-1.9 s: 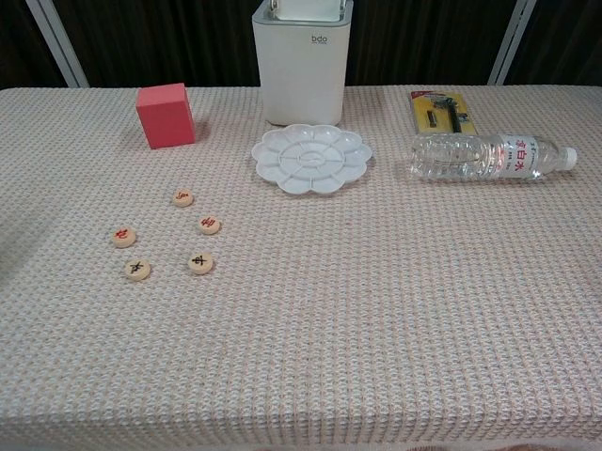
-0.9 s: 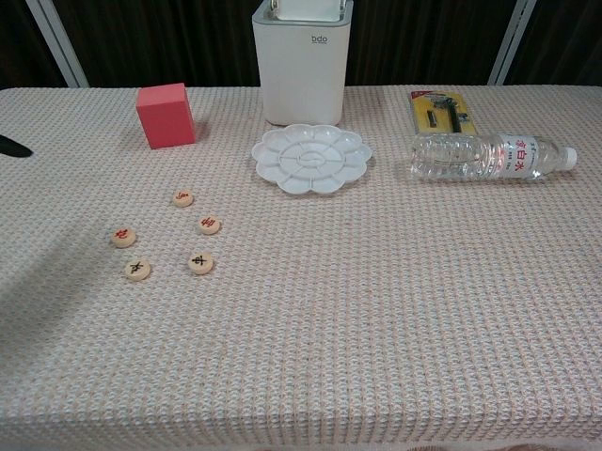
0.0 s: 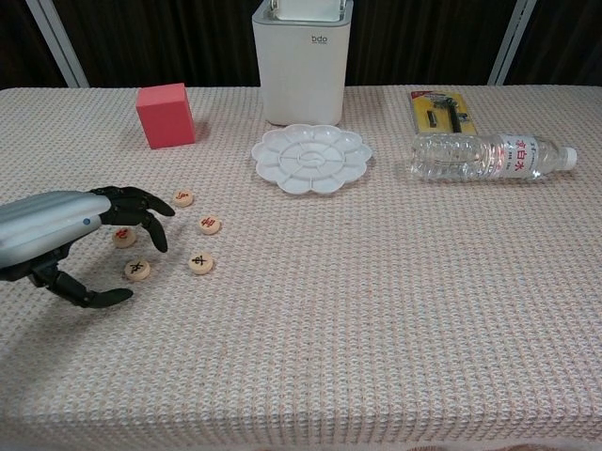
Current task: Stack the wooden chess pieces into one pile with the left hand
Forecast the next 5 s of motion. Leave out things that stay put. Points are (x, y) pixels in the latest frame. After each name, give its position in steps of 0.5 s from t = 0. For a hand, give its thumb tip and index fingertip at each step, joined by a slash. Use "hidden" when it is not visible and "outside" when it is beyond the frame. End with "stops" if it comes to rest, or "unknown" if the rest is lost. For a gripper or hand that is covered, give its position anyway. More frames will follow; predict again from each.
wooden chess piece with black character: (137, 270) (136, 271) (135, 273) (125, 236) (121, 232) (122, 233) (122, 233) hidden hidden (122, 233) (122, 233)
wooden chess piece with black character: (200, 263) (200, 263) (200, 263) (200, 263) (200, 263) (200, 263) (200, 263) (200, 263) (197, 266) (196, 258) (137, 228)
left robot hand: (133, 293)/(165, 251) (127, 288)/(149, 261) (131, 285)/(145, 265) (120, 248)/(134, 229) (117, 242)/(130, 225) (115, 244)/(139, 217) (178, 272)/(205, 245) (199, 278)/(224, 254) (190, 277)/(209, 257) (189, 267)/(204, 248) (130, 237)/(144, 218)

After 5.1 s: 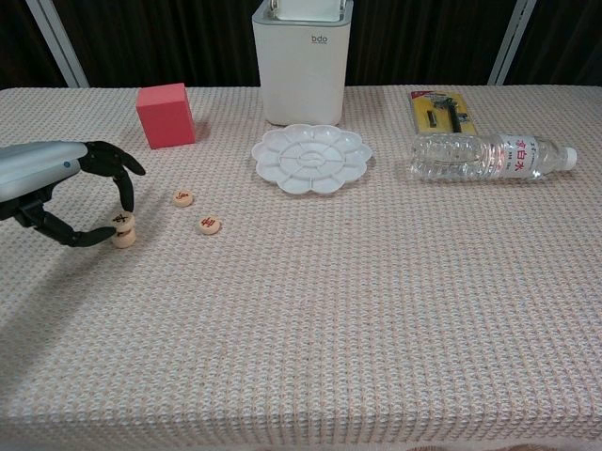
left robot hand: (116, 230)/(129, 211) (118, 236)/(132, 218) (113, 235)/(129, 215) (111, 238)/(134, 208) (127, 247)/(158, 185) (135, 247)/(169, 174) (132, 244)/(166, 172) (136, 244)/(169, 175) (190, 244)/(221, 188) (208, 237)/(230, 205) (206, 234)/(219, 214)

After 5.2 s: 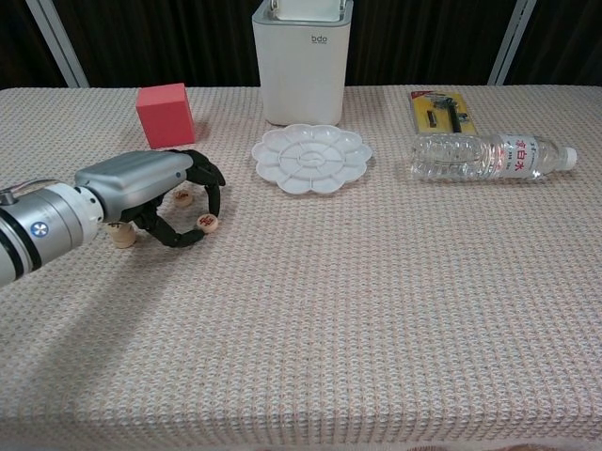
wooden chess piece with red character: (207, 223) (203, 199) (122, 210) (116, 216) (112, 220) stops
wooden chess piece with red character: (182, 197) (182, 197) (182, 197) (182, 197) (182, 197) (182, 197) (182, 197) (182, 197) (182, 198) (184, 196) (182, 180)
left robot hand: (204, 233)/(214, 216) (200, 210)/(211, 192) (118, 221)/(132, 203) (111, 226)/(125, 209) (108, 230)/(120, 213) (111, 225)/(127, 204) (136, 205)/(154, 182) (170, 194)/(183, 174) (175, 207)/(186, 189) (179, 206)/(186, 189) (178, 190)/(184, 172)

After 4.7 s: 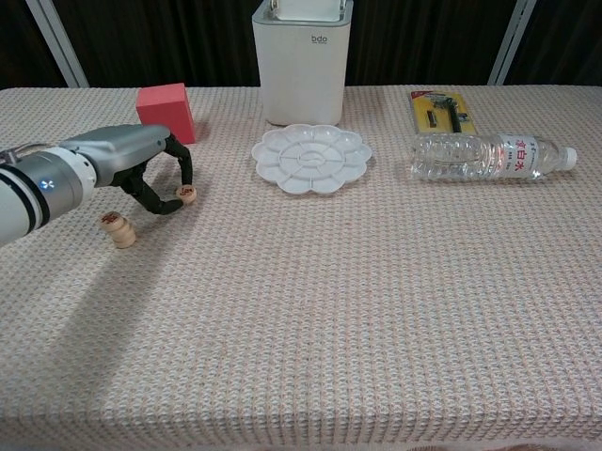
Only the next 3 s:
wooden chess piece with red character: (185, 194) (180, 171) (105, 195) (105, 206) (106, 212) (107, 215) (107, 217)
left robot hand: (182, 202)/(187, 186) (175, 181)/(182, 163) (100, 207)/(109, 186) (100, 217)/(108, 197) (100, 223)/(108, 203) (99, 225)/(113, 203) (98, 225)/(119, 201)

